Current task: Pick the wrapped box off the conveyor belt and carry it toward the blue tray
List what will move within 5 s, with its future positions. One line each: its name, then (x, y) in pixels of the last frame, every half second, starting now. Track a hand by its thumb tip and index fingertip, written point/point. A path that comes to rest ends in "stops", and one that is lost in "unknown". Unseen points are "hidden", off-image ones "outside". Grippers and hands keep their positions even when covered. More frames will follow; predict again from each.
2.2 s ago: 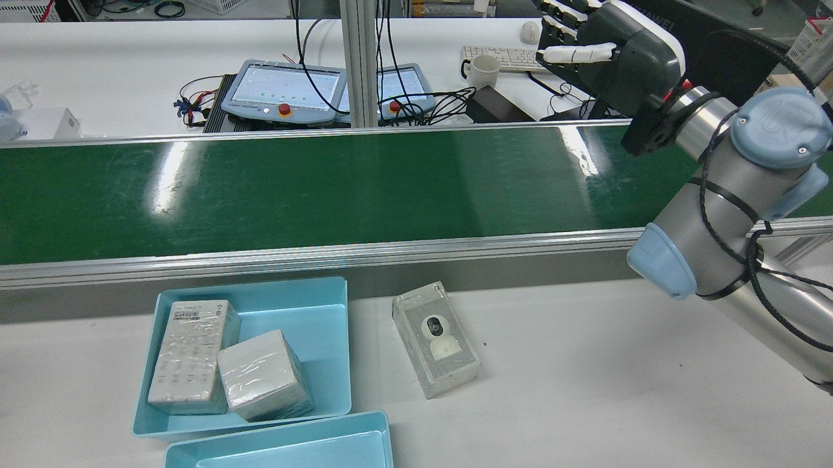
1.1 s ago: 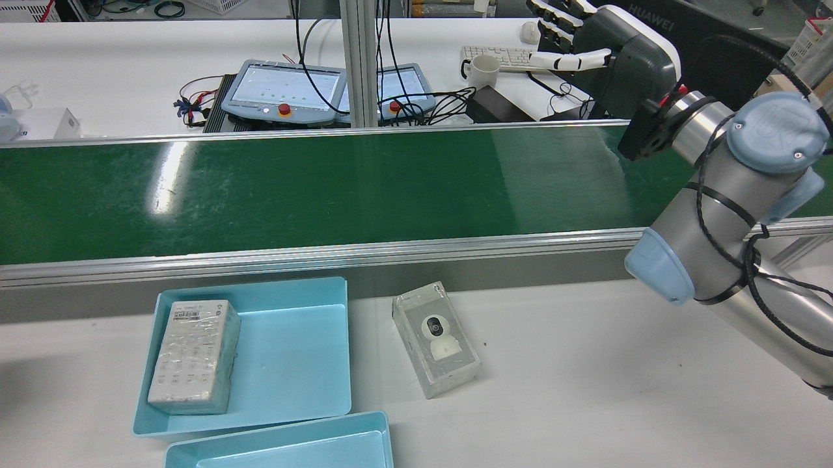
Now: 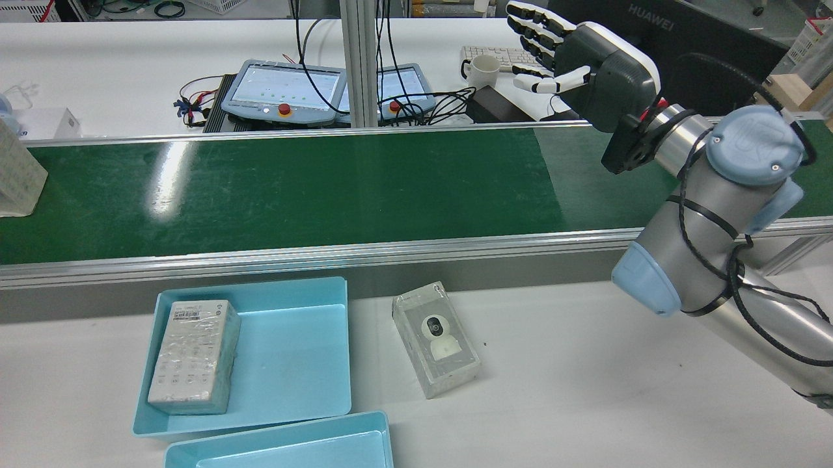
plastic-wrapped white box: (0, 159) (13, 156) (36, 154) (58, 153) (83, 152) (110, 150) (136, 149) (162, 148) (187, 147) (213, 146) (239, 145)
five-fingered robot hand: (514, 81)/(509, 7) (512, 82)/(506, 8) (510, 84)/(506, 9) (511, 88)/(506, 9) (513, 91)/(507, 9) (508, 86)/(503, 14) (500, 90)/(494, 21) (492, 95)/(485, 28) (485, 98)/(476, 33) (479, 99)/(470, 35) (475, 100)/(466, 36)

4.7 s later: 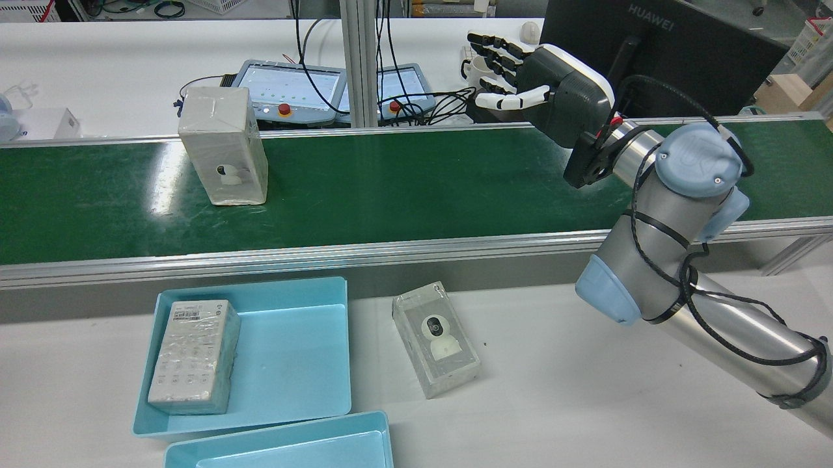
plastic-wrapped white box: (224, 146) (251, 144) (278, 143) (302, 142) (327, 141) (353, 140) (380, 139) (400, 139) (418, 138) (430, 135) (414, 118)
five-fingered robot hand: (476, 100)/(467, 36) (474, 100)/(465, 36) (475, 100)/(465, 35) (474, 102)/(465, 40) (472, 111)/(463, 50) (464, 134)/(457, 70) (449, 143)/(442, 81) (440, 151)/(433, 81) (433, 158)/(424, 78) (428, 157)/(421, 73) (424, 142)/(419, 56)

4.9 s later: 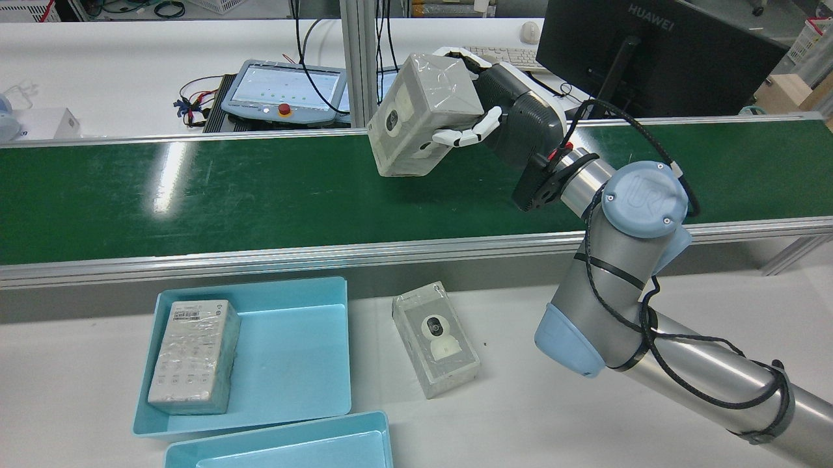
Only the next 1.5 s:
plastic-wrapped white box: (424, 116) (358, 133) (305, 193) (259, 246)
five-fingered robot hand: (433, 138)/(428, 55) (375, 163)/(370, 61) (317, 225)/(309, 110) (265, 279)/(256, 153)

